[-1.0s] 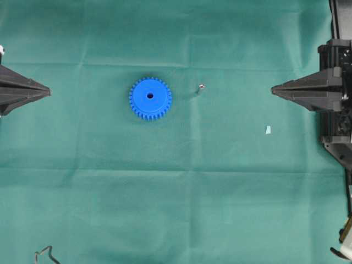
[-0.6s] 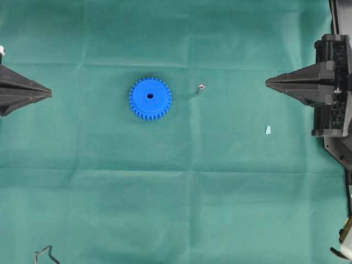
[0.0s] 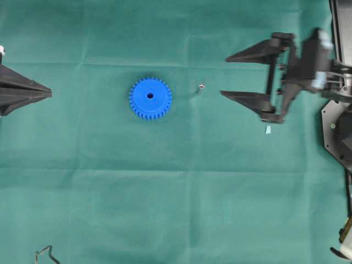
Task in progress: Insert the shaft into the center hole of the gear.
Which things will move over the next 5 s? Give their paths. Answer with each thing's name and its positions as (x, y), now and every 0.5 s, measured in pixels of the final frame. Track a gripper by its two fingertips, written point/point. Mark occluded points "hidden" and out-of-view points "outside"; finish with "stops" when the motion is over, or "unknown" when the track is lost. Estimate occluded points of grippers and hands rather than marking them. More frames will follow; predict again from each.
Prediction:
small metal shaft: (201, 89) (201, 89) (201, 89) (201, 88) (201, 82) (203, 81) (170, 80) (153, 83) (151, 89) (150, 90) (148, 91)
robot's right gripper: (225, 94)/(230, 56) (196, 92)/(205, 63) (195, 93)/(204, 69) (198, 88)/(200, 83) (201, 82)/(203, 77) (204, 81)/(205, 76) (169, 82)/(170, 76) (151, 83)/(152, 77) (147, 90)/(149, 84) (145, 86)/(146, 80) (143, 92)/(144, 87)

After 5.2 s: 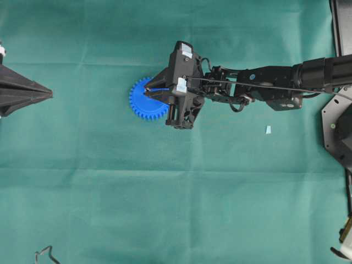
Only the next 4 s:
robot's right gripper: (142, 92)/(144, 86) (144, 96)/(145, 90) (143, 96)/(145, 90) (139, 105)/(147, 70) (162, 91)/(170, 53) (214, 89)/(220, 48) (224, 91)/(229, 50) stops

